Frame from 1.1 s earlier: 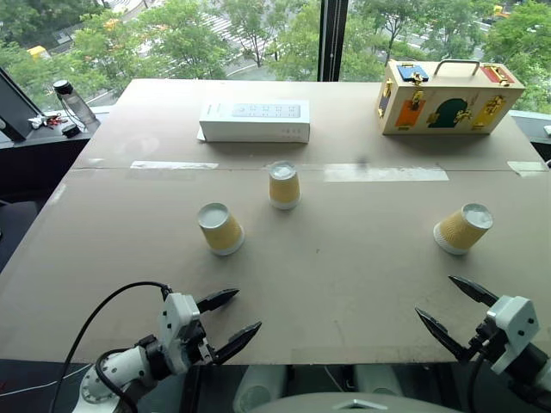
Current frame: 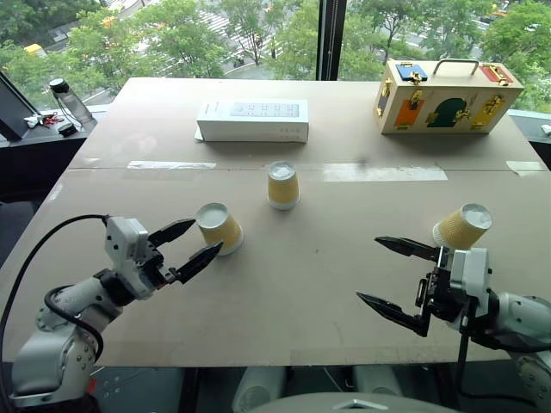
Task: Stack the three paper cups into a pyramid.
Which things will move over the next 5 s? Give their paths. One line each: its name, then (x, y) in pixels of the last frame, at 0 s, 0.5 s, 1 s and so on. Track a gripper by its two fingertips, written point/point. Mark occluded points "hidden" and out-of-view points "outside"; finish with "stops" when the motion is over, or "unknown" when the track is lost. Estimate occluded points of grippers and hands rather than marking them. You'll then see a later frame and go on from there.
yellow paper cup: (220, 229) (226, 227) (257, 228) (318, 217) (352, 214) (349, 225) stops
yellow paper cup: (284, 185) (284, 185) (284, 185) (284, 185) (284, 185) (284, 185) (284, 185) (284, 185) (286, 186) (301, 210) (310, 225)
left gripper: (196, 219)/(223, 242) (209, 207)/(236, 229) (244, 205)/(266, 226) (310, 193)/(330, 216) (349, 190)/(368, 213) (350, 198)/(366, 225) (323, 183)/(341, 207) (296, 169)/(317, 189) (282, 163)/(303, 180) (298, 186)/(315, 207) (310, 200)/(325, 225)
right gripper: (356, 293)/(374, 239) (357, 301)/(374, 245) (359, 298)/(381, 245) (368, 289)/(397, 244) (383, 292)/(418, 253) (398, 299)/(437, 263) (396, 297)/(435, 262) (394, 295)/(433, 261) stops

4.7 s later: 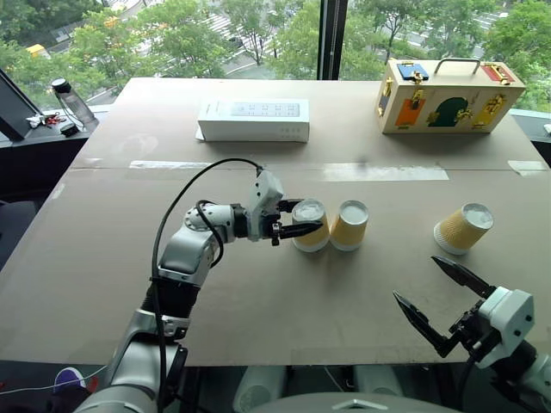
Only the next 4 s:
yellow paper cup: (462, 229) (462, 229) (462, 229) (462, 229) (435, 221) (389, 207) (343, 194) (334, 195) (335, 196)
left gripper: (308, 200)/(324, 225) (311, 200)/(325, 225) (296, 213)/(303, 249) (282, 226)/(280, 274) (265, 229)/(265, 276) (241, 229)/(247, 271) (217, 230)/(228, 267) (205, 231)/(217, 267) (205, 221)/(217, 256)
right gripper: (393, 291)/(430, 256) (391, 294)/(430, 261) (419, 261)/(462, 239) (446, 227)/(494, 217) (421, 210)/(463, 199) (374, 200)/(407, 180) (326, 190)/(351, 162) (317, 200)/(342, 164) (349, 219)/(375, 183)

